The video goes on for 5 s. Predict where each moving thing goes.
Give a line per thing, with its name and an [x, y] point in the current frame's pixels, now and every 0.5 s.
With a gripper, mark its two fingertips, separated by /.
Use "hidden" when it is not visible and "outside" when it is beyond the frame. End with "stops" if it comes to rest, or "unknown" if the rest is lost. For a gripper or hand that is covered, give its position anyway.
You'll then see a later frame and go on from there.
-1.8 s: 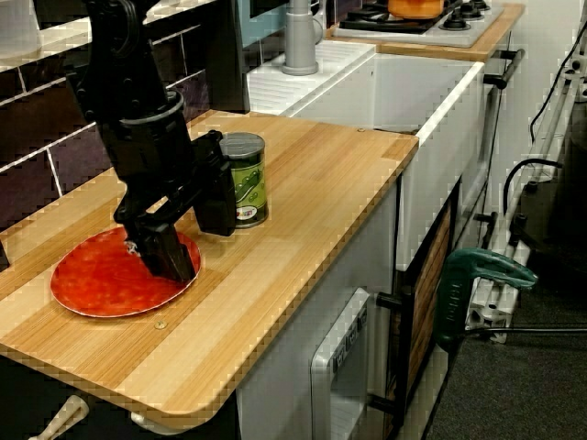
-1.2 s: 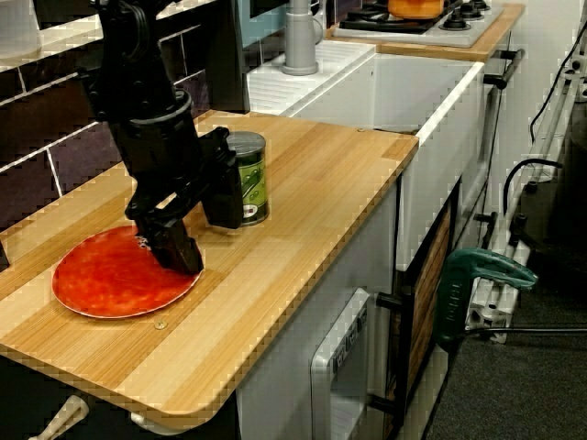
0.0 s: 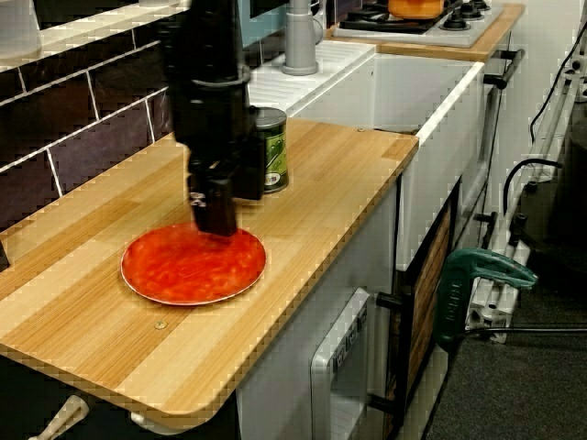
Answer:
green can of peas: [262, 151] [262, 151] [262, 151] [267, 148] [271, 143] [272, 138] [272, 138] [272, 138] [281, 141] [292, 143] [299, 145]
black robot gripper: [218, 232]/[247, 197] [213, 230]/[240, 195] [207, 228]/[234, 192] [235, 205]/[259, 172] [268, 179]/[293, 148] [286, 155]/[313, 125] [257, 123]/[285, 93] [246, 104]/[271, 76] [242, 105]/[269, 78] [237, 109]/[268, 82] [243, 114]/[272, 87]

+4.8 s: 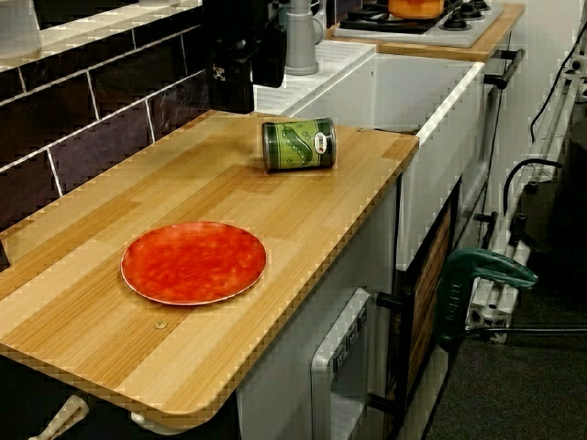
green can of peas: [299, 145] [299, 145] [299, 145] [299, 145] [298, 145] [298, 146] [285, 125] [269, 99] [250, 71] [225, 43] hidden
black robot gripper: [234, 111]/[267, 84] [257, 119]/[280, 92] [281, 128]/[292, 99] [299, 138]/[302, 108] [298, 151]/[300, 122] [299, 160]/[300, 134] [285, 141]/[288, 116] [267, 114]/[272, 91] [245, 86]/[254, 64] [219, 56]/[230, 35] outside

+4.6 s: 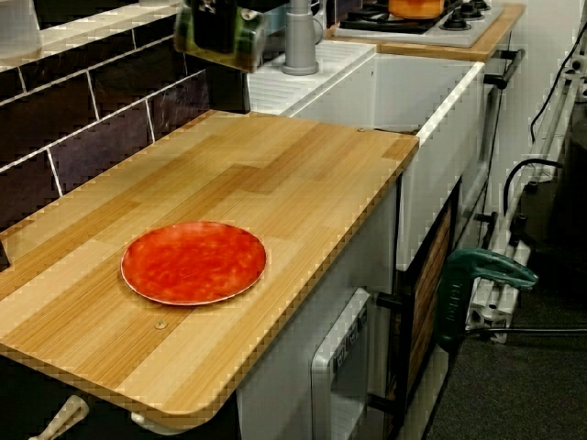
green can of peas: [220, 38] hidden hidden hidden hidden hidden hidden [105, 1] [111, 2] [116, 2] [120, 3]

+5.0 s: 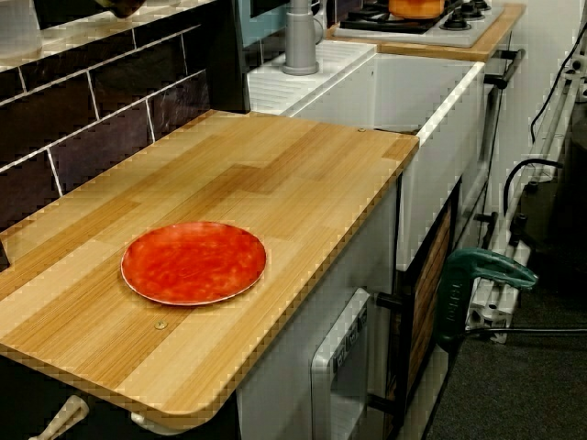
green can of peas: [120, 3] [146, 3] [171, 4] [195, 5] [216, 7] [220, 16] [224, 25] [228, 33] [214, 33] [195, 31] [194, 42]
black robot gripper: outside outside [178, 11]/[196, 1] [190, 14]/[208, 2] [210, 19]/[228, 4] [213, 28]/[232, 11] [216, 37]/[235, 19] [219, 46]/[239, 27] [201, 44]/[228, 25] [178, 39]/[215, 21] [175, 50]/[214, 30]

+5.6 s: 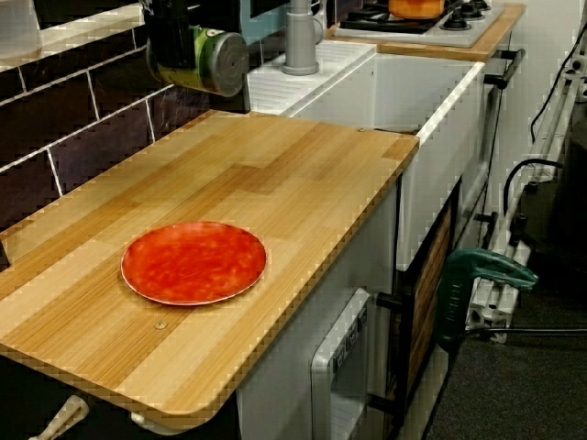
green can of peas: [197, 60] [229, 116] [248, 156] [248, 173] [224, 190] [194, 206] [159, 239] [117, 297] [141, 286] [183, 259] [225, 232]
red plate: [194, 263] [194, 263] [194, 263] [194, 263] [194, 263] [194, 263] [159, 259] [74, 248] [61, 250] [66, 256] [71, 262]
black robot gripper: [177, 67]/[218, 45] [208, 126]/[248, 102] [227, 168]/[266, 143] [229, 186]/[264, 160] [203, 203]/[243, 174] [171, 220]/[217, 188] [132, 257]/[183, 220] [83, 323]/[138, 278] [109, 314]/[163, 270] [153, 285]/[206, 245] [198, 257]/[249, 220]

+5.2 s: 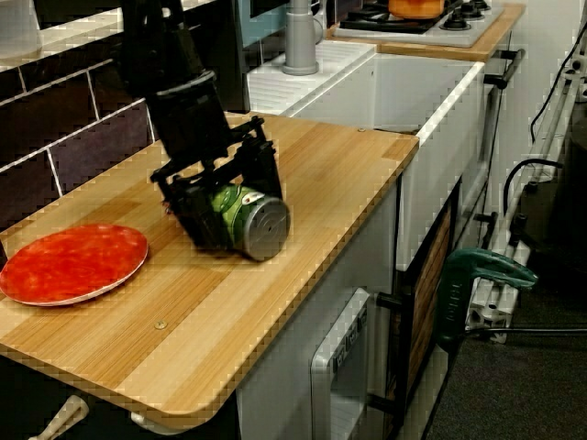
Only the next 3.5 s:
green can of peas: [241, 221] [261, 187] [280, 154] [300, 120] [322, 104] [345, 93] [366, 90] [388, 87]
black robot gripper: [216, 246]/[266, 210] [236, 213]/[281, 178] [256, 180]/[295, 146] [277, 148]/[310, 115] [298, 128]/[333, 96] [319, 113]/[358, 84] [341, 106]/[380, 81] [363, 99]/[401, 78]

